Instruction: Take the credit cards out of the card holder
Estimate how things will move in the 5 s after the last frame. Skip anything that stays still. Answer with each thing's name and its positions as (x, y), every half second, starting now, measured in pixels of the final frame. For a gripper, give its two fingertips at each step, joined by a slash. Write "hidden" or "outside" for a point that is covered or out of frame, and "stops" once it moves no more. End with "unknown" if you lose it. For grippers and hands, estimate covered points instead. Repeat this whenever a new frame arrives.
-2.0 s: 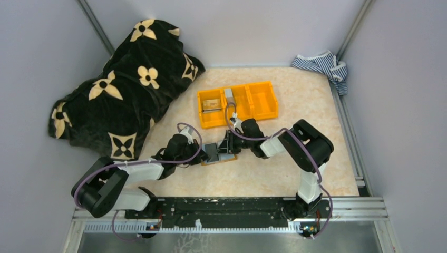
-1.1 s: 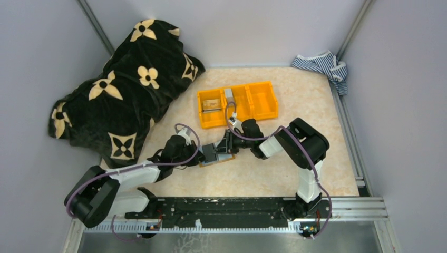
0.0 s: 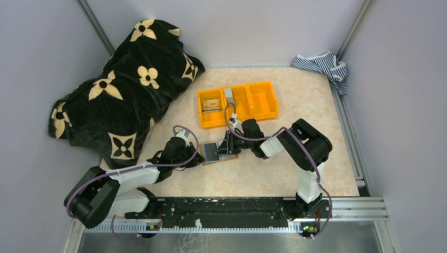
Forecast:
black credit card: (211, 152) (212, 152) (211, 150) (210, 150) (209, 148) (210, 146) (213, 144) (215, 144) (218, 145) stops
robot's right gripper: (216, 153)/(218, 153) (218, 153)/(220, 153) (216, 150)/(217, 150) (216, 151)/(218, 151) (213, 151)/(215, 152) (211, 154)/(213, 153) (214, 150)/(216, 150) (218, 150)/(220, 150) (222, 148)/(224, 148) stops

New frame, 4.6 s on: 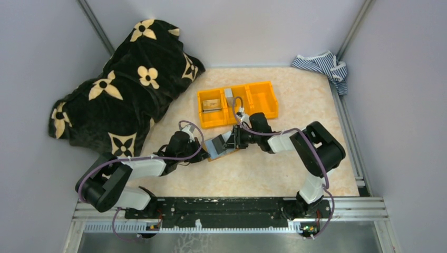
black credit card: (219, 144) (220, 143) (225, 141) (227, 138) (224, 140) (227, 146) (229, 150) (229, 151) (229, 152) (230, 148) (241, 112)
robot's left gripper: (209, 155)/(209, 155) (209, 155)/(209, 155) (209, 155)/(209, 155) (203, 150)/(207, 150) (213, 136)/(217, 137) (215, 135)/(217, 138) (218, 137)/(219, 140) (222, 143)/(222, 146) (224, 150)/(224, 150) (225, 147)/(225, 147) (236, 113)/(236, 113)
robot's right gripper: (223, 147)/(225, 147) (225, 147)/(225, 147) (230, 145)/(230, 145) (233, 137)/(233, 137) (232, 145)/(232, 145) (236, 150)/(236, 150) (238, 154)/(238, 154) (237, 155)/(237, 155) (237, 155)/(237, 155) (237, 153)/(237, 152) (259, 129)/(264, 128)

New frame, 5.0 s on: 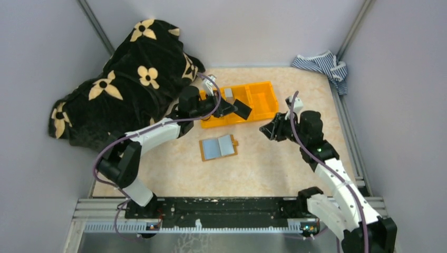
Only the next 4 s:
black credit card: (242, 109) (238, 82) hidden hidden hidden hidden hidden hidden hidden
robot's left gripper: (237, 108)/(237, 108) (239, 83)/(239, 83) (242, 89)/(242, 89) (233, 89)/(233, 89) (231, 91)/(231, 91) (230, 91)/(232, 91) (229, 92)/(231, 91) (217, 83)/(233, 80) (195, 106)/(212, 102)
robot's right gripper: (260, 128)/(265, 127) (263, 136)/(268, 135) (261, 140)/(266, 139) (260, 141)/(264, 141) stops

